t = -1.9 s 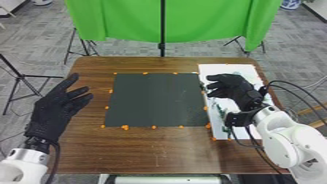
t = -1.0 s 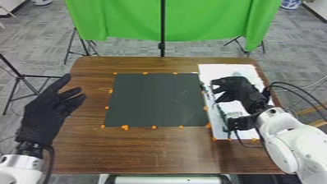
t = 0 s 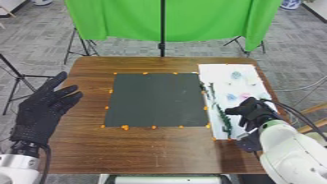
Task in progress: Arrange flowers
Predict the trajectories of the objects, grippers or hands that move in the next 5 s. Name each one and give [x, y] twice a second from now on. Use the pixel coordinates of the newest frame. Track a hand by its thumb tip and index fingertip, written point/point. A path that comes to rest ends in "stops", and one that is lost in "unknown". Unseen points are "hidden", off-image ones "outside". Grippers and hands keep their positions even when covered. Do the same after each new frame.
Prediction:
green fern sprig: [224, 121] [224, 121] [224, 121] [224, 121] [224, 120] [225, 120] [231, 109] [211, 97] [168, 89] [146, 95] [140, 104]
left hand: [61, 109]/[80, 97] [60, 109]/[79, 97] [59, 109]/[78, 97] [61, 108]/[80, 97] [61, 108]/[81, 97] [61, 108]/[81, 97] [58, 109]/[77, 97] [53, 106]/[74, 93] [64, 103]/[83, 92] [79, 80]/[99, 67] [80, 73]/[101, 59]
right hand: [240, 124]/[225, 111] [238, 129]/[222, 118] [235, 133]/[220, 124] [230, 134]/[218, 129] [228, 132]/[220, 128] [229, 131]/[223, 128] [233, 119]/[229, 116] [213, 105]/[208, 101] [167, 97]/[162, 93] [145, 102]/[140, 98] [141, 112]/[136, 109]

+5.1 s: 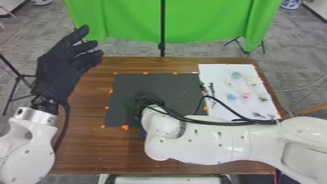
left hand: [80, 72]/[101, 59] [79, 71]/[101, 58] [79, 71]/[101, 57] [78, 70]/[101, 57] [78, 71]/[101, 57] [77, 71]/[100, 57] [70, 75]/[93, 61] [54, 89]/[76, 75] [48, 96]/[69, 81] [46, 101]/[66, 86] [46, 103]/[65, 88]
right hand: [141, 114]/[135, 111] [140, 114]/[135, 111] [140, 115]/[135, 112] [140, 114]/[132, 110] [140, 113]/[129, 108] [140, 114]/[127, 109] [141, 110]/[128, 105] [155, 94]/[142, 85] [218, 95]/[206, 82] [253, 115]/[241, 103] [264, 131]/[251, 122]

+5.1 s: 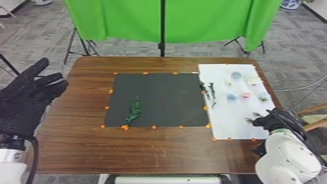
branched sprig with buds: [263, 124] [263, 124] [263, 123] [247, 110] [230, 96] [175, 92] [154, 99] [152, 103] [151, 106] stops
left hand: [46, 103]/[65, 88] [48, 103]/[68, 88] [49, 104]/[68, 88] [48, 103]/[67, 88] [48, 102]/[66, 87] [49, 94]/[70, 79] [54, 85]/[76, 71] [56, 84]/[78, 70] [56, 84]/[78, 70] [55, 86]/[77, 72] [46, 91]/[68, 76]
right hand: [266, 131]/[253, 123] [265, 130]/[257, 125] [265, 128]/[260, 125] [252, 114]/[247, 110] [240, 99]/[235, 95] [183, 92]/[177, 87] [162, 100]/[157, 96] [160, 103]/[154, 98] [161, 104]/[153, 99] [164, 107]/[154, 100] [174, 114]/[164, 107]

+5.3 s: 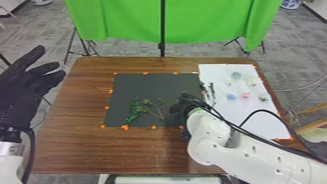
forked dark green sprig: [209, 94] [209, 94] [209, 94] [209, 94] [209, 94] [209, 94] [209, 94] [209, 94] [212, 93] [213, 87] [195, 95]
left hand: [41, 94]/[63, 78] [44, 97]/[65, 82] [45, 97]/[66, 82] [44, 98]/[65, 83] [43, 102]/[63, 88] stops
right hand: [181, 118]/[170, 111] [172, 122]/[161, 115] [162, 128]/[151, 122] [174, 114]/[161, 107] [202, 102]/[191, 94] [213, 100]/[205, 92] [212, 100]/[205, 94] [212, 99]/[206, 94] [214, 97]/[209, 92] [215, 90]/[210, 86] [198, 97]/[193, 93]

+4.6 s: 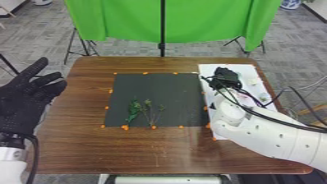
forked dark green sprig: [213, 86] [190, 97] [181, 107] [179, 108] [178, 109] [177, 109] [176, 110] [175, 111] stops
right hand: [215, 89]/[210, 85] [193, 100]/[188, 95] [185, 111]/[180, 107] [185, 112]/[179, 108] [186, 112]/[177, 106] [189, 113]/[178, 105] [196, 119]/[187, 110] [187, 124]/[176, 117] [186, 122]/[174, 115] [220, 101]/[208, 93] [235, 103]/[224, 97]

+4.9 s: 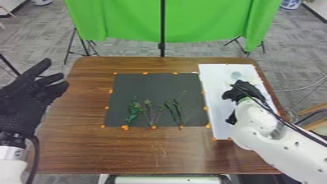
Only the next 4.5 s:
light blue flower: hidden hidden hidden [202, 84] [143, 81] [122, 103] [123, 105] hidden hidden [125, 108]
left hand: [47, 103]/[67, 88] [49, 103]/[69, 88] [48, 102]/[68, 87] [48, 99]/[68, 83] [44, 88]/[67, 72] [38, 74]/[63, 56] [43, 71]/[67, 53] [44, 69]/[68, 51] [39, 80]/[63, 64] [35, 92]/[57, 77]
right hand: [235, 103]/[222, 97] [236, 102]/[230, 98] [230, 96]/[225, 92] [206, 90]/[202, 85] [148, 86]/[145, 80] [125, 106]/[121, 100] [126, 108]/[120, 103] [128, 107]/[120, 97] [138, 97]/[129, 88] [148, 86]/[138, 80]

